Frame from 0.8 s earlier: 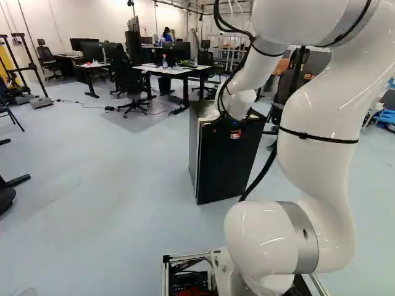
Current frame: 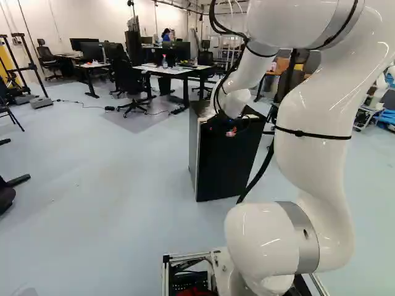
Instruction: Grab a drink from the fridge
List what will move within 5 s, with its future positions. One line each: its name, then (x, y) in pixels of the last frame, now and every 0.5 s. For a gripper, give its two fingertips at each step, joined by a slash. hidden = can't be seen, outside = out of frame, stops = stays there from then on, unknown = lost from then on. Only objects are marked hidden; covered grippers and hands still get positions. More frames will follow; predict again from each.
robot's right gripper: (211, 128)/(232, 131) (210, 128)/(231, 130) (209, 130)/(231, 132) (207, 120)/(230, 122) (208, 110)/(230, 111) (209, 107)/(230, 109) (210, 106)/(231, 108) (213, 109)/(233, 111) (214, 108)/(234, 110) (215, 107)/(231, 109) (219, 106)/(227, 106)

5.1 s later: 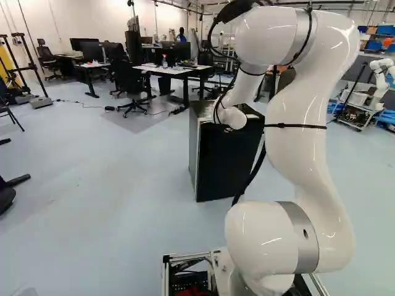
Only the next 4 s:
red drink can: (228, 126) (229, 125) (229, 124) (229, 125) (228, 129) (229, 138) (227, 141) (221, 132) (219, 131)
robot's right gripper: (220, 105)/(227, 105) (220, 100)/(228, 101) (220, 100)/(228, 101) (219, 101)/(227, 102) (217, 104)/(225, 104) (214, 111)/(223, 111) (213, 120)/(222, 120) (212, 129)/(222, 128) (211, 133)/(222, 133)

